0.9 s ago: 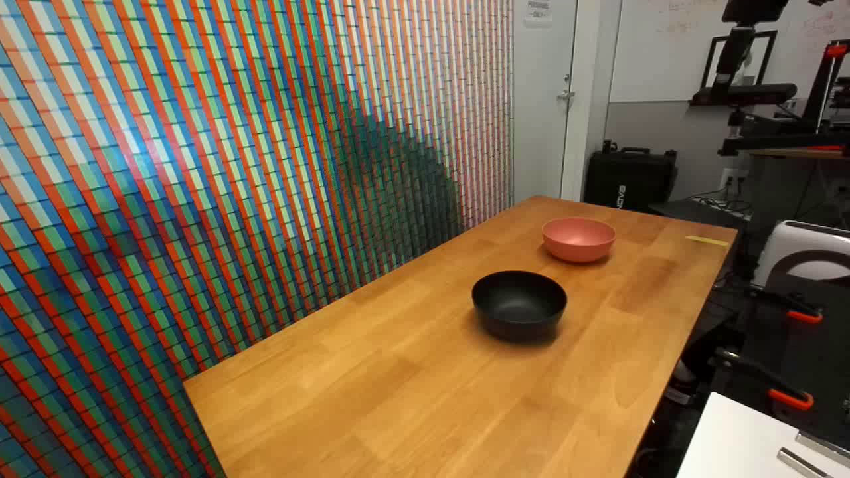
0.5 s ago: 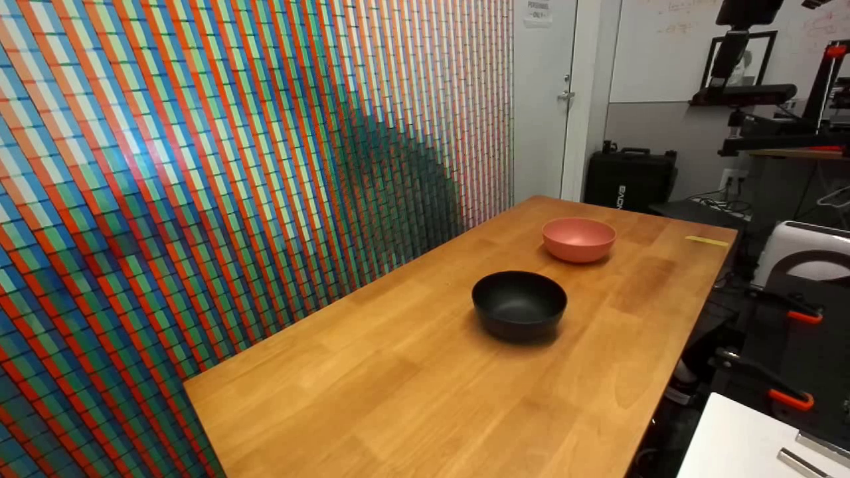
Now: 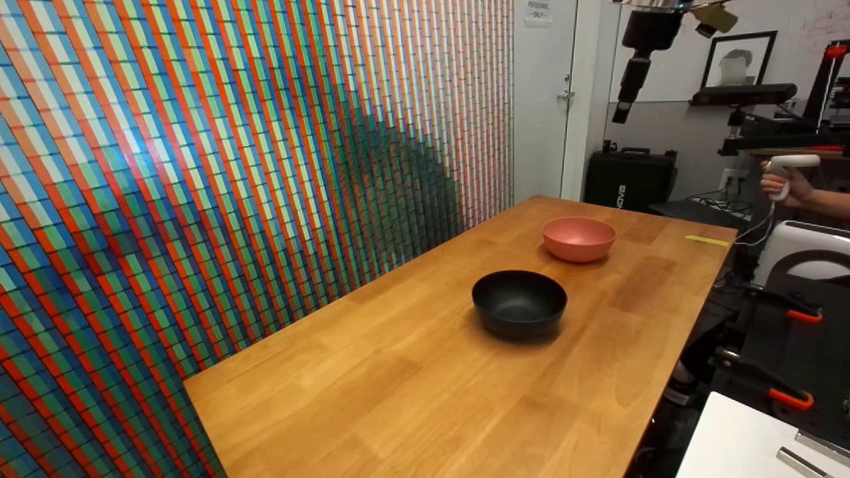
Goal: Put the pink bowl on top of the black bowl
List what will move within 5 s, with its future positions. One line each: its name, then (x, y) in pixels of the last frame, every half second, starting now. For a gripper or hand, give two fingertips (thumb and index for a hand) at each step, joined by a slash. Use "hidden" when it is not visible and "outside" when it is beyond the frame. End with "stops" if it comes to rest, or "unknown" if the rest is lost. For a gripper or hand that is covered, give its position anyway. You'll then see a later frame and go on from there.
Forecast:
pink bowl: (578, 240) (578, 240) (578, 240) (578, 240) (578, 240) (578, 240) (577, 238) (560, 228) (540, 240) (530, 262) (525, 281)
human hand: (778, 162)/(764, 167) (767, 196)/(753, 200) (782, 226)/(766, 226) (797, 241)/(775, 241) (803, 241)/(780, 242) (804, 237)/(781, 237) (810, 215)/(787, 216) (824, 200)/(801, 202) outside outside outside
gripper: (625, 109)/(621, 121) (580, 171)/(572, 186) (580, 203)/(569, 219) (590, 223)/(580, 242) (584, 234)/(577, 257) (577, 247)/(574, 258) (575, 252)/(575, 253) (554, 236)/(554, 237) (536, 251)/(536, 253) (534, 285)/(535, 287) (538, 291)/(539, 293)

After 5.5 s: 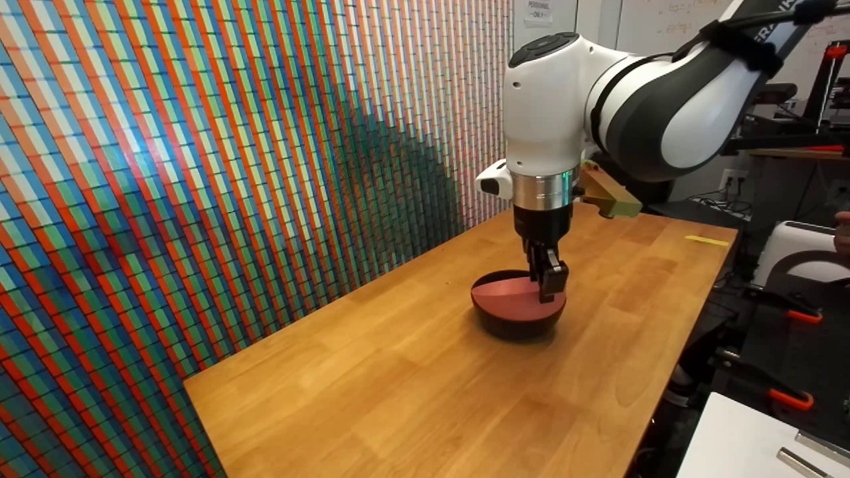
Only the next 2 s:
human hand: (849, 212)/(835, 216) (835, 210)/(809, 215) (812, 196)/(789, 200) (802, 166)/(781, 169) (794, 133)/(776, 136)
gripper: (536, 280)/(545, 300) (540, 268)/(557, 303) (551, 264)/(561, 292) (539, 229)/(534, 247) (537, 168)/(523, 180)

